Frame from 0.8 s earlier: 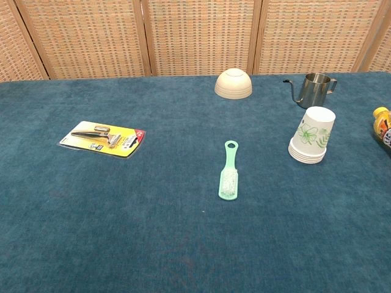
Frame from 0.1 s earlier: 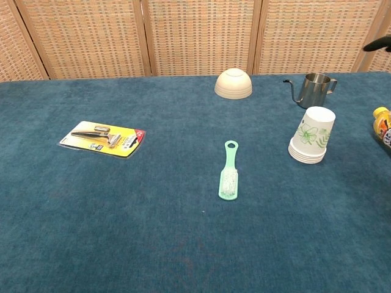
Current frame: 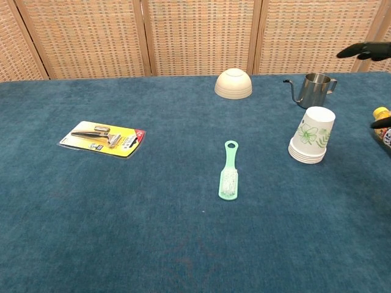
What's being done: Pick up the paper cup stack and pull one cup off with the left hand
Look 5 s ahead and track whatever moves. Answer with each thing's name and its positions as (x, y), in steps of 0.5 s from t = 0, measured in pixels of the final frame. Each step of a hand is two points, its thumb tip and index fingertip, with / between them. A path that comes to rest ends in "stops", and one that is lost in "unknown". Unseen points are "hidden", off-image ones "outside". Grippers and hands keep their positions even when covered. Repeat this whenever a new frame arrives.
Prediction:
stack of white floral paper cups: (312, 134) (312, 134) (313, 133) (308, 125) (285, 84) (272, 65) (259, 51) (251, 52) stops
single white floral paper cup: (310, 139) (310, 139) (311, 137) (306, 130) (281, 89) (266, 68) (253, 53) (245, 54) stops
left robot hand: outside outside outside outside outside outside (184, 57)/(195, 13) (220, 63)/(228, 25) (219, 57)/(227, 31) (220, 52)/(228, 34) (221, 50)/(228, 34)
right robot hand: (371, 126)/(337, 56) (328, 139)/(301, 94) (314, 142)/(297, 114) (312, 132)/(300, 109) (291, 87)/(284, 65) (276, 62)/(278, 45) (262, 44)/(272, 29) (254, 45)/(266, 30) stops

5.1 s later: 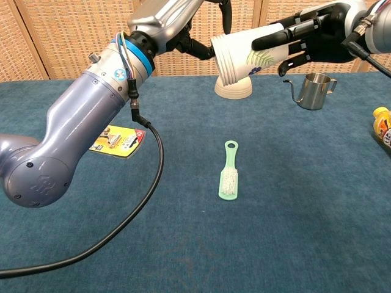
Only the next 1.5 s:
stack of white floral paper cups: (250, 54) (277, 54) (293, 73) (303, 98)
single white floral paper cup: (244, 56) (175, 52) (127, 66) (97, 107)
left robot hand: (221, 49)/(227, 34) (167, 37)/(169, 27) (126, 48)/(127, 41) (101, 91)/(104, 84)
right robot hand: (252, 45)/(265, 31) (284, 48)/(293, 33) (300, 70)/(306, 52) (310, 99)/(307, 76)

